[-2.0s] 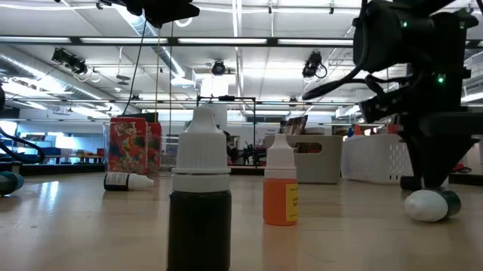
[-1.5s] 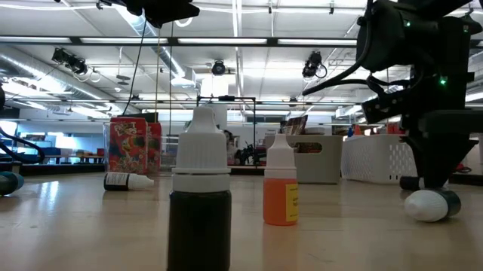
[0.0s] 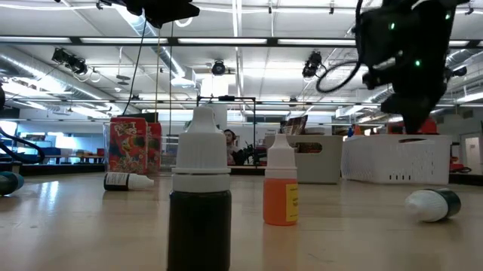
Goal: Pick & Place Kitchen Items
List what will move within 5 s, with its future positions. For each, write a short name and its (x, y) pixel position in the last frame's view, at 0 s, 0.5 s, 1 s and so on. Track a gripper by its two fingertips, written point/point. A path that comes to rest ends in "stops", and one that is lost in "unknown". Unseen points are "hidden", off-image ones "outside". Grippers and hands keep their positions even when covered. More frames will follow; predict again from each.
dark dropper bottle with pink label: (128, 181) (128, 181) (128, 181) (128, 181) (128, 181) (130, 181) (134, 181) (138, 181) (140, 181) (140, 181) (161, 181)
robot's left gripper: (200, 12)/outside (200, 12)/outside (196, 16)/outside (173, 89)/(164, 76) (131, 171)/(114, 172) (134, 186)/(120, 190) (140, 183)/(126, 188) (150, 176)/(131, 186) (159, 166)/(145, 176) (151, 135)/(156, 131) (125, 187)/(128, 188)
robot's right gripper: (412, 134)/(415, 130) (395, 149)/(403, 141) (347, 125)/(356, 120) (280, 83)/(288, 86) (266, 66)/(273, 72) stops

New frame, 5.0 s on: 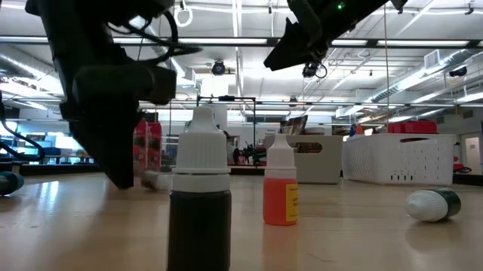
dark dropper bottle with pink label: (161, 181) hidden (179, 183) (174, 183) (175, 183) (179, 184) hidden hidden hidden (243, 186) (312, 190)
robot's left gripper: (125, 187)/(128, 188) (127, 190)/(126, 192) (148, 181)/(138, 188) (168, 165)/(149, 177) (190, 159)/(169, 169) (187, 189)/(174, 199) (192, 188)/(188, 191) (212, 162)/(212, 164) (214, 170)/(205, 178) (228, 152)/(221, 160) (216, 128)/(212, 131)
robot's right gripper: (265, 66)/(271, 69) (263, 62)/(268, 65) (262, 62)/(268, 65) (263, 62)/(268, 65) (262, 61)/(267, 65) (263, 62)/(267, 67) (263, 62)/(267, 66) (261, 72)/(266, 79) (258, 82)/(261, 89) (259, 83)/(261, 89) (316, 62)/(299, 78)

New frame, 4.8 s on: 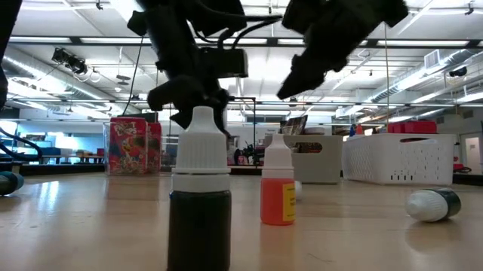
dark dropper bottle with pink label: (285, 189) (351, 191) (391, 193) hidden (412, 192) stops
dark dropper bottle with green label: (433, 205) (433, 205) (431, 205) (410, 179) (383, 141) hidden hidden hidden hidden hidden hidden
robot's left gripper: (226, 149)/(220, 154) (222, 90)/(220, 90) (225, 84)/(226, 83) (226, 83)/(226, 83) stops
robot's right gripper: (286, 87)/(280, 97) (376, 62)/(340, 85) (457, 192)/(395, 191) (436, 227)/(404, 220) (355, 100)/(344, 102) (370, 93)/(374, 93) (382, 116)/(388, 114) (346, 99)/(353, 102) (350, 91)/(350, 100) (358, 63)/(341, 82) (429, 143)/(387, 149)

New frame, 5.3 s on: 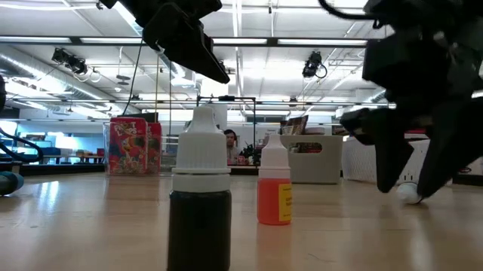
dark dropper bottle with pink label: (413, 192) (389, 177) (373, 131) (365, 76) hidden hidden hidden hidden hidden hidden hidden
robot's left gripper: (228, 82)/(225, 81) (228, 81)/(225, 81) (228, 81)/(225, 81) (228, 81)/(225, 81) (233, 76)/(230, 76) stops
robot's right gripper: (428, 193)/(388, 190) (416, 204)/(395, 201) (354, 105)/(343, 108) (366, 92)/(365, 90) (407, 138)/(411, 137) (401, 153)/(407, 151) (368, 115)/(373, 115) (368, 60)/(356, 69) (424, 36)/(402, 46) outside outside

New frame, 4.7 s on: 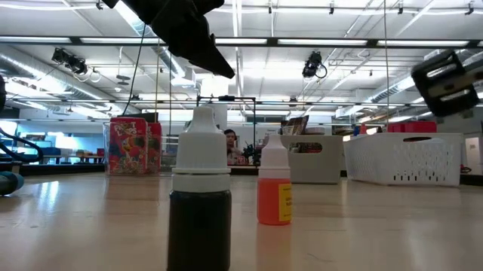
small dark bottle: hidden hidden hidden hidden hidden hidden (381, 84) (388, 100) (398, 128) hidden hidden
robot's left gripper: (233, 76)/(232, 74) (233, 76)/(232, 74) (233, 76)/(232, 74) (233, 76)/(232, 74) (233, 76)/(232, 74) (233, 76)/(232, 74) (236, 73)/(235, 70) (237, 72)/(236, 70) (240, 68)/(240, 65) (241, 67)/(241, 63) (243, 64)/(244, 59)
robot's right gripper: outside outside outside outside outside (464, 176)/(441, 172) (370, 80)/(370, 78) (382, 98)/(385, 97) (395, 129)/(399, 128) (394, 138)/(400, 137) (387, 133)/(398, 131)

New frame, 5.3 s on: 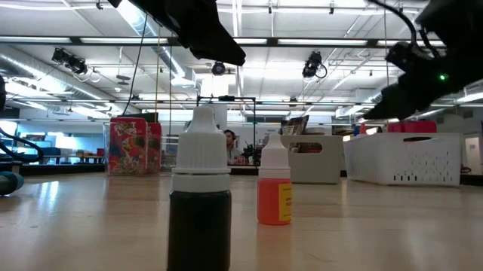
orange dropper bottle with yellow label: (274, 183) (274, 183) (274, 183) (274, 183) (274, 183) (277, 183) (283, 158) (303, 96) (325, 59) hidden hidden
robot's left gripper: (244, 63)/(244, 58) (238, 52)/(236, 44) (181, 70)/(173, 66) (159, 68)/(150, 66) (162, 66)/(153, 65) (166, 63)/(157, 63) (166, 63)/(158, 62) (169, 61)/(162, 61) (173, 57)/(166, 57) (174, 56)/(168, 56) (188, 47)/(183, 43)
robot's right gripper: (365, 119)/(372, 114) (331, 59)/(332, 60) (333, 21)/(325, 30) (304, 4)/(285, 21) (297, 72)/(259, 91) (294, 179)/(248, 174) (296, 162)/(275, 161) (306, 87)/(296, 92) (344, 70)/(343, 70) (391, 137)/(394, 135) (388, 142)/(392, 140)

